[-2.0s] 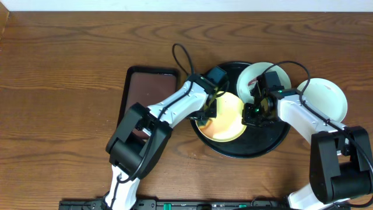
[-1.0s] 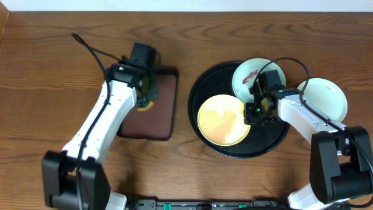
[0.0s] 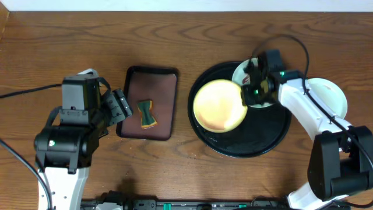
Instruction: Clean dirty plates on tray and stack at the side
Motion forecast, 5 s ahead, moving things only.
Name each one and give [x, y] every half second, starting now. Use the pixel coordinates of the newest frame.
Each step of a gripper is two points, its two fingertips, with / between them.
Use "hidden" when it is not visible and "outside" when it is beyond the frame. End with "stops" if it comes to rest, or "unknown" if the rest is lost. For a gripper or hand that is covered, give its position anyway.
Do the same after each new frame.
yellow plate: [220, 106] [161, 86] [149, 77] [152, 73] [151, 71] [153, 75] [205, 72] [257, 68] [300, 69] [309, 83] [317, 97]
robot's right gripper: [243, 97]/[243, 97] [180, 60]/[180, 60] [163, 58]/[163, 58] [161, 55]/[161, 55] [161, 53]/[161, 53] [159, 57]/[159, 57] [170, 69]/[170, 69] [236, 57]/[236, 57] [350, 92]/[350, 92] [344, 116]/[352, 127] [295, 73]/[308, 77]

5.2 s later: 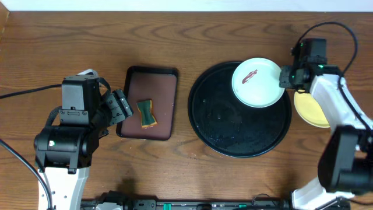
pale green plate: [259, 82] [250, 86] [240, 92] [233, 100] [233, 102] [233, 103] [234, 104] [233, 103] [228, 107] stops
robot's left gripper: [104, 100]/[131, 92] [104, 100]/[131, 92] [104, 100]/[131, 92] [104, 100]/[130, 92] [103, 103]/[133, 92] [119, 108]/[144, 99] [143, 113]/[150, 111] [142, 112]/[155, 110] [149, 116]/[150, 116] [138, 105]/[151, 102] [140, 108]/[149, 106]
robot's right gripper: [282, 78]/[294, 79] [284, 88]/[284, 88] [265, 90]/[265, 90] [253, 97]/[264, 97] [256, 106]/[256, 106] [257, 102]/[257, 102] [256, 102]/[256, 102] [249, 105]/[259, 105] [249, 107]/[250, 107] stops

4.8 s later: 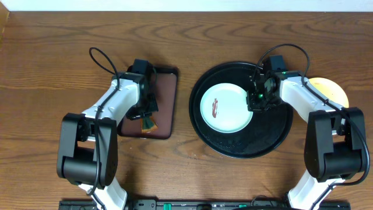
green and yellow sponge: [147, 120] [146, 118] [146, 118] [157, 101] [207, 97] [222, 104] [220, 107] [217, 104] [225, 111] [210, 106] [197, 90]
robot's left gripper: [145, 109]/[146, 109] [139, 109]/[150, 107] [147, 115]/[148, 115] [155, 94]/[156, 94] [213, 92]/[214, 92] [225, 109]/[226, 109] [208, 107]/[209, 106] [213, 103]/[214, 103] [227, 112]/[228, 112] [204, 104]/[205, 104] [190, 88]/[191, 88]

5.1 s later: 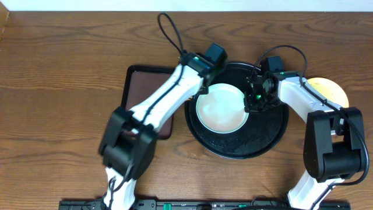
pale green plate: [223, 108] [223, 109] [221, 105] [210, 96] [170, 79] [159, 76] [164, 74] [164, 71] [166, 69] [194, 65] [255, 70]
green and yellow sponge: [195, 88] [150, 93] [149, 112] stops
robot's left gripper: [187, 86]/[188, 86] [152, 85]/[153, 85] [138, 98]/[154, 94] [122, 88]/[148, 82] stops
robot's right gripper: [246, 110]/[246, 110] [246, 109]/[246, 109] [245, 105]/[245, 105] [239, 86]/[239, 86] [186, 65]/[186, 65] [178, 58]/[178, 58] [174, 56]/[174, 56] [173, 53]/[173, 53] [176, 53]/[176, 53] [195, 62]/[195, 62] [316, 70]/[316, 70]

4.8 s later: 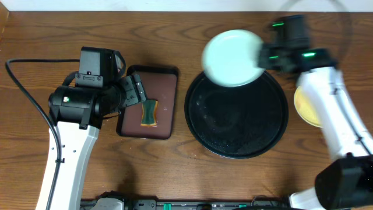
pale green plate: [234, 58] [287, 87] [320, 103] stops
robot's left gripper: [122, 88]/[148, 82] [122, 88]/[148, 82] [123, 88]/[148, 82] [123, 88]/[149, 82] [123, 88]/[149, 82] [123, 88]/[149, 82] [123, 88]/[149, 82] [123, 88]/[149, 82] [98, 92]/[131, 86] [100, 113]/[130, 112] [105, 118]/[134, 116]
robot's right gripper: [266, 56]/[266, 56] [351, 104]/[351, 104] [347, 96]/[354, 110] [261, 113]/[284, 114] [261, 129]/[293, 111] [253, 138]/[282, 126] [254, 128]/[285, 116] stops

